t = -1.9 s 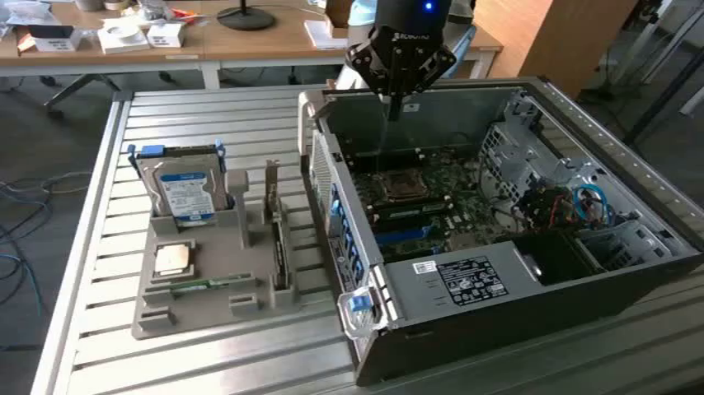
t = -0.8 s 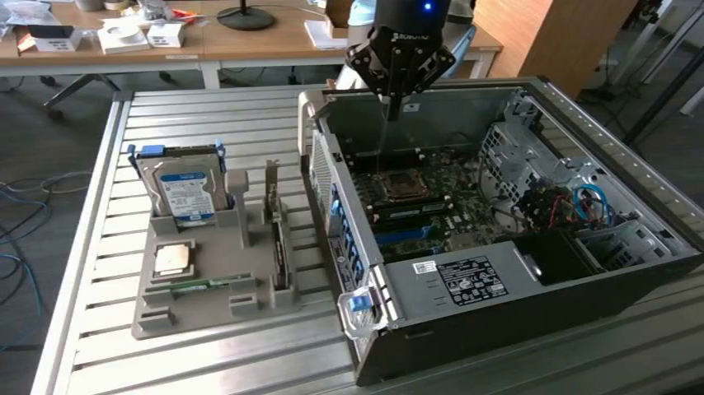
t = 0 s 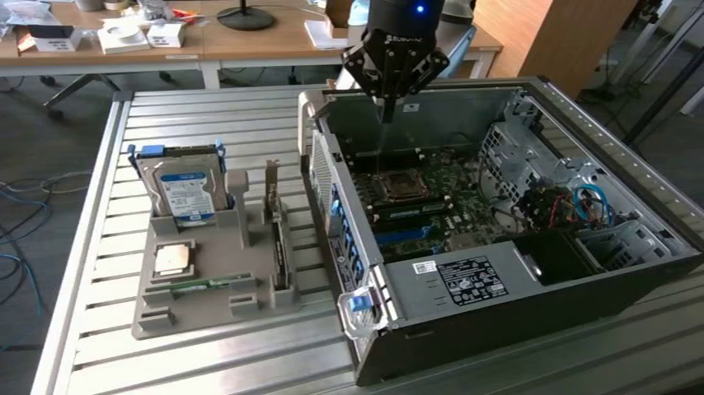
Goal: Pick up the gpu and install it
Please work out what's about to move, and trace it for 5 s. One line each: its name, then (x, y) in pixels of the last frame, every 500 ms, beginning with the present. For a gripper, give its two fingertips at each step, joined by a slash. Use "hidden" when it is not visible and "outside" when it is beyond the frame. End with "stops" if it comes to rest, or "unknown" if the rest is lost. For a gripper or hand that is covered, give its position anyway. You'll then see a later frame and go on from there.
gripper: (383, 117)/(383, 117) (378, 118)/(378, 119) (373, 120)/(372, 120) (367, 122)/(366, 122) (361, 123)/(361, 123) (355, 125)/(355, 125) (348, 127)/(348, 127) (341, 129)/(341, 129) (332, 130)/(332, 130) (322, 132)/(321, 132) (312, 133)/(311, 133)

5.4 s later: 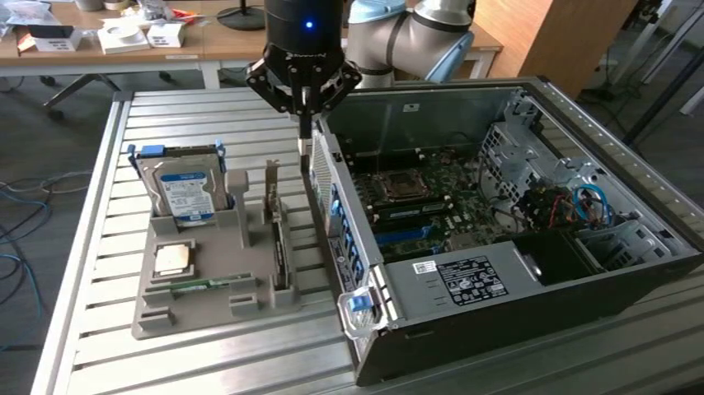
gripper: (303, 135)/(303, 135) (295, 136)/(295, 136) (288, 137)/(287, 137) (279, 139)/(278, 139) (275, 140)/(274, 140) (275, 140)/(274, 140) (275, 142)/(275, 142) (276, 148)/(276, 148) (277, 153)/(276, 154) (277, 159)/(277, 159) (278, 165)/(277, 165)

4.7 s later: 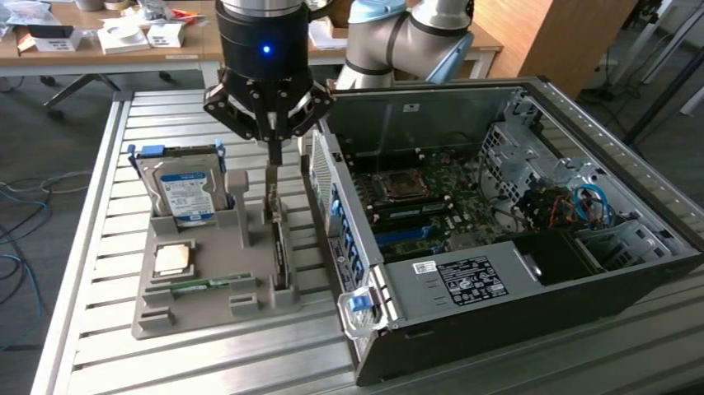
gripper: (277, 162)/(277, 162) (278, 168)/(277, 168) (278, 173)/(278, 174) (278, 175)/(278, 175) (278, 175)/(278, 175) (278, 175)/(278, 175) (281, 175)/(275, 176) (289, 174)/(267, 176) stops

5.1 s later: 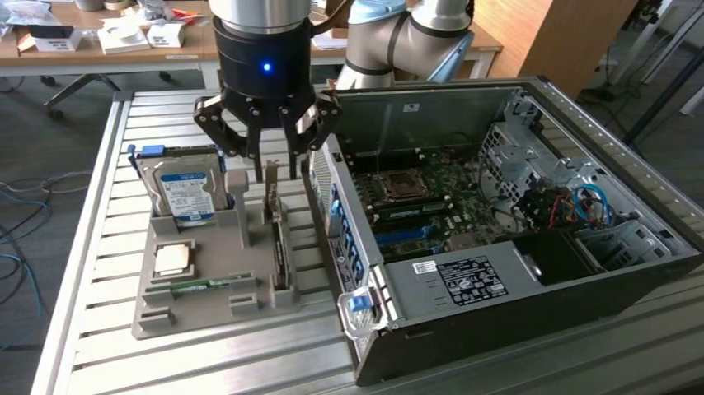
gripper: (293, 175)/(263, 178) (293, 180)/(264, 183) (293, 184)/(265, 186) (293, 187)/(265, 190) (293, 191)/(265, 194) (294, 195)/(266, 198) (294, 199)/(266, 202) (294, 204)/(267, 207) (294, 208)/(268, 211) (294, 213)/(268, 216) (295, 217)/(269, 220)

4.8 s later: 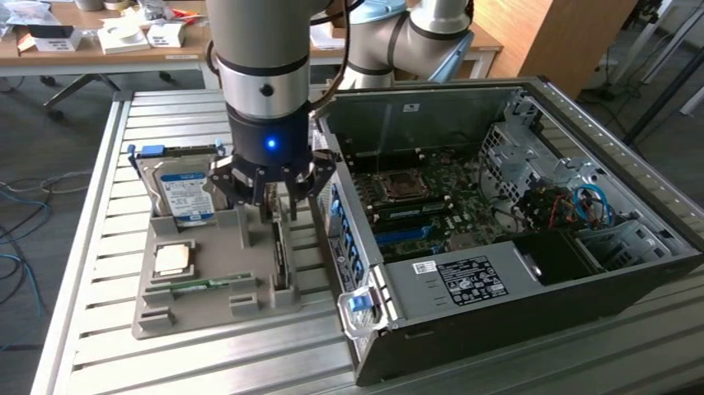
gripper: (294, 215)/(269, 218) (295, 220)/(269, 223) (295, 223)/(269, 226) (295, 225)/(270, 228) (295, 228)/(270, 231) (295, 229)/(270, 232) (295, 230)/(270, 233) (295, 233)/(271, 236) (295, 237)/(271, 240) stops

